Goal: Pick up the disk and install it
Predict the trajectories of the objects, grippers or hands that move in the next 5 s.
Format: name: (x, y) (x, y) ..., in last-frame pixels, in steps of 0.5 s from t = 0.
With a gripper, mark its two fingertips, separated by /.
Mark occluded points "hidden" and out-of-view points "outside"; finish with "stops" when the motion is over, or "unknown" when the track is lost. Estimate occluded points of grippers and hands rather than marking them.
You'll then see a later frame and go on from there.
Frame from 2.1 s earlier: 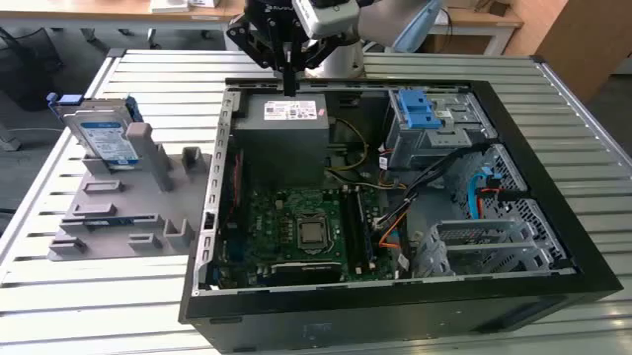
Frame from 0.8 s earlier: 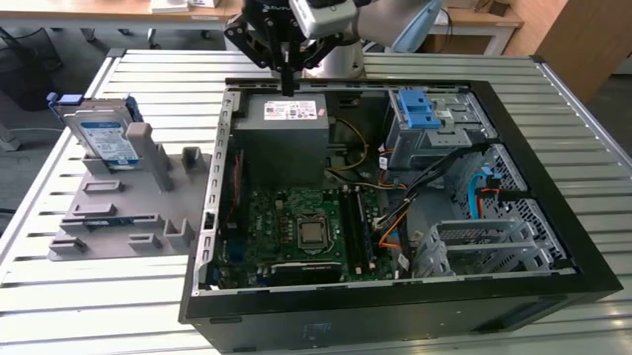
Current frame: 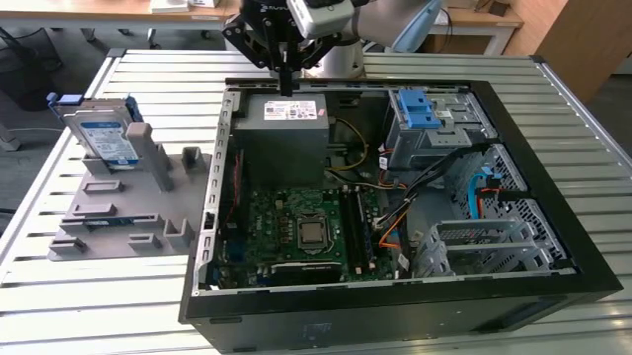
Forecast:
gripper: (287, 92)/(286, 92) (286, 92)/(286, 92) (282, 92)/(282, 92) (281, 93)/(280, 93) (280, 93)/(279, 93) (279, 93)/(278, 93) (277, 93)/(277, 93) (275, 93)/(275, 93) stops

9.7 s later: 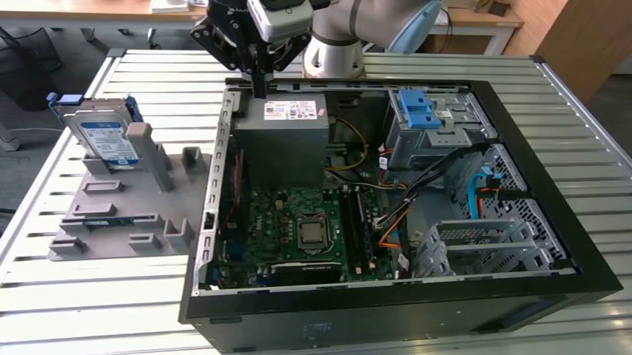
gripper: (262, 94)/(261, 94) (260, 94)/(260, 94) (259, 94)/(259, 94) (258, 94)/(258, 94) (257, 94)/(257, 94) (256, 94)/(256, 94) (255, 94)/(255, 94) (254, 94)/(253, 94) (252, 94)/(252, 94) stops

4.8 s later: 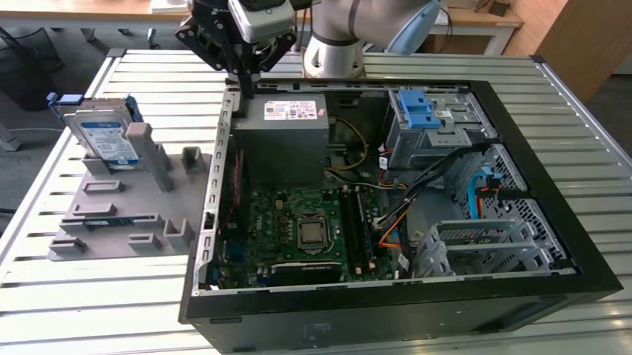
gripper: (249, 95)/(249, 95) (247, 95)/(247, 95) (245, 95)/(245, 95) (243, 95)/(243, 95) (242, 95)/(241, 95) (240, 95)/(239, 95) (238, 95)/(238, 95) (237, 95)/(236, 95) stops

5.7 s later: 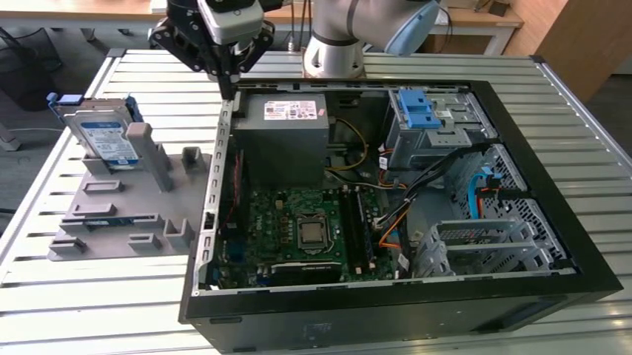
gripper: (231, 95)/(230, 95) (229, 95)/(229, 95) (228, 95)/(228, 95) (227, 96)/(227, 95) (226, 96)/(226, 96) (225, 96)/(225, 96) (224, 96)/(224, 96) (222, 96)/(222, 96) (217, 95)/(217, 95) (210, 93)/(209, 93) (204, 93)/(204, 93)

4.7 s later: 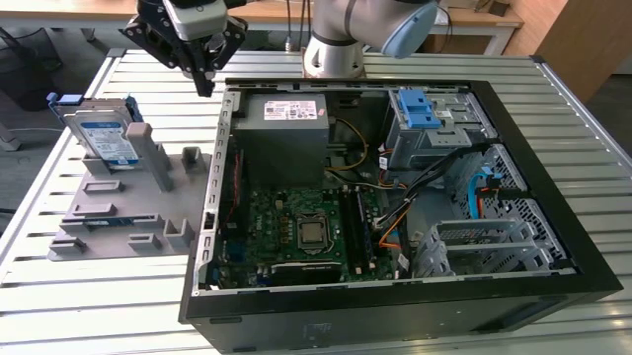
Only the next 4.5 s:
gripper: (207, 93)/(207, 93) (203, 93)/(203, 93) (199, 93)/(198, 93) (195, 93)/(194, 93) (190, 92)/(189, 92) (183, 93)/(183, 93) (180, 93)/(179, 93) (177, 93)/(177, 93) (175, 92)/(174, 92) (170, 92)/(170, 92)

